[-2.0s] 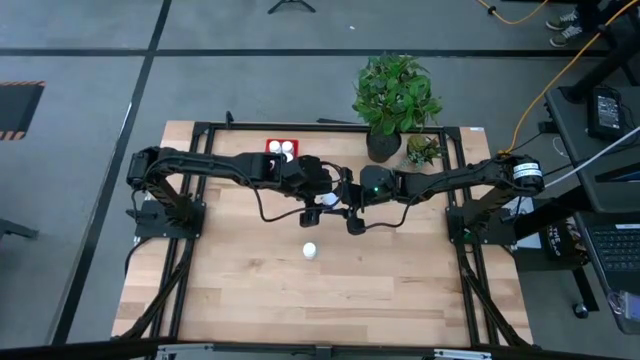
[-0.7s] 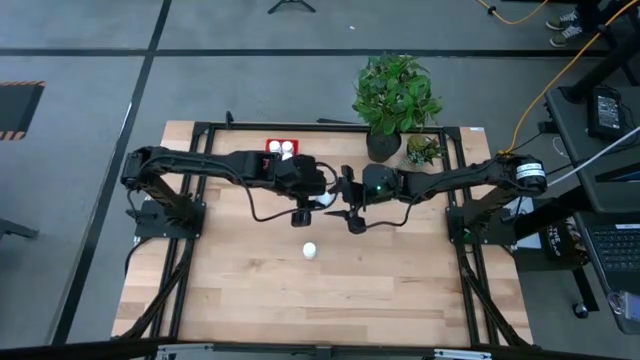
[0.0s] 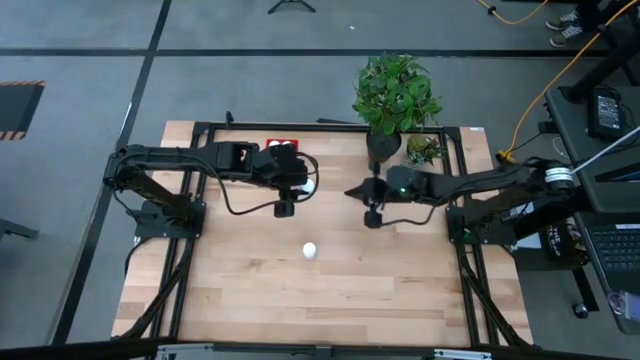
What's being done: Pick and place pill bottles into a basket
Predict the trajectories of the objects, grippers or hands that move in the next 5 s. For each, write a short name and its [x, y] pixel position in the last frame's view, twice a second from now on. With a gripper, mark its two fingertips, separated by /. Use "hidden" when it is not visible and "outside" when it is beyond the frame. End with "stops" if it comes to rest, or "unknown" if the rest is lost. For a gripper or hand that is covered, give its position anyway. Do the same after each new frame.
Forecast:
white pill bottle: [306, 187] [302, 190] [286, 179] [281, 160] [282, 162] [283, 164] [284, 166] stops
robot's left gripper: [307, 180]/[307, 191] [306, 187]/[306, 197] [287, 174]/[290, 183] [284, 159]/[287, 167] [285, 160]/[288, 168] [283, 161]/[287, 169] [287, 163]/[291, 171] [287, 166]/[290, 174] [286, 166]/[291, 175] [288, 164]/[293, 174] [284, 163]/[287, 175]
robot's right gripper: [345, 194]/[345, 193] [358, 200]/[358, 200] stops

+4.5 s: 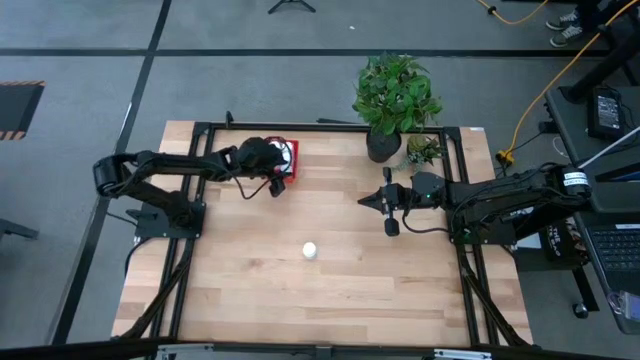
robot's left gripper: [288, 164]/[293, 174] [284, 163]/[287, 175] [285, 214]/[283, 226] [279, 233]/[276, 245] [280, 238]/[277, 251] [283, 243]/[280, 256] [283, 243]/[280, 256] [284, 237]/[282, 250] [285, 233]/[283, 246] [294, 231]/[294, 244] [308, 241]/[308, 255]
robot's right gripper: [358, 203]/[358, 202] [358, 203]/[358, 202] [358, 202]/[358, 202] [358, 209]/[358, 208] [359, 219]/[359, 218] stops

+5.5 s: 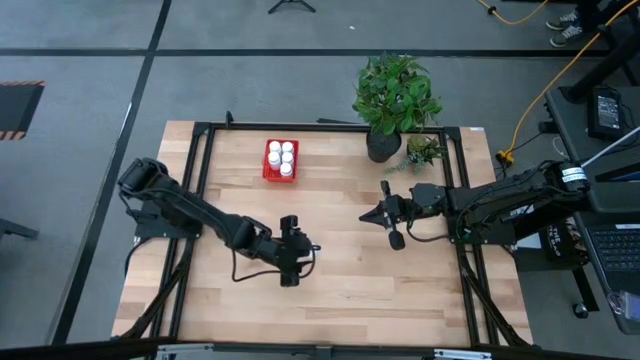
robot's left gripper: [311, 243]/[311, 260] [311, 241]/[312, 257] [311, 242]/[312, 258] [311, 242]/[312, 257] [314, 241]/[315, 257] [312, 242]/[312, 258] [311, 243]/[311, 259] [309, 241]/[310, 256] [309, 242]/[310, 254] [308, 244]/[307, 254] [298, 237]/[297, 248]

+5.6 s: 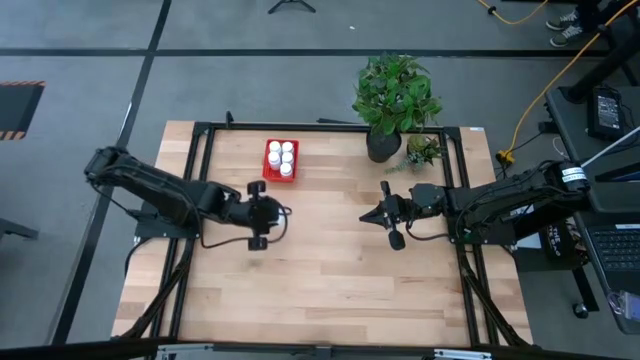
white pill bottle: [274, 216] [270, 194] [269, 173] [270, 162] [274, 163] [274, 167] stops
robot's left gripper: [277, 212]/[278, 222] [270, 189]/[271, 198] [268, 166]/[271, 175] [266, 159]/[269, 167] [270, 160]/[273, 168] [271, 164]/[274, 172] [272, 166]/[276, 175] [271, 164]/[276, 173] [270, 170]/[271, 175] [266, 200]/[266, 200] [257, 204]/[257, 204]

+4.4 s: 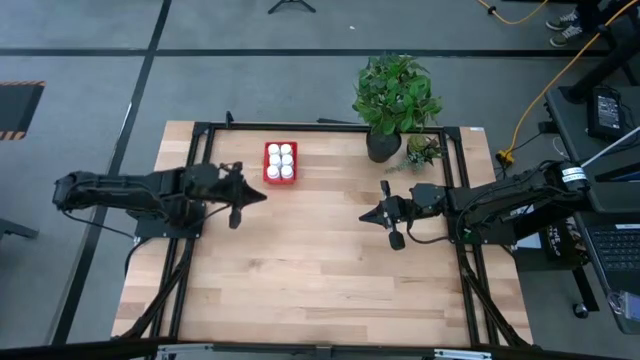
robot's left gripper: [267, 197]/[267, 197] [258, 205]/[258, 205] [254, 204]/[254, 204] [254, 205]/[254, 205] [254, 205]/[254, 205] [254, 203]/[254, 203] [254, 202]/[254, 203] [254, 195]/[254, 196] stops
robot's right gripper: [359, 220]/[359, 219] [359, 214]/[359, 213] [378, 197]/[378, 196] [399, 201]/[399, 200] [402, 201]/[402, 201] [399, 198]/[399, 197] [399, 198]/[399, 198] [399, 198]/[399, 198] [399, 198]/[399, 198] [399, 199]/[399, 198] [406, 210]/[405, 209]

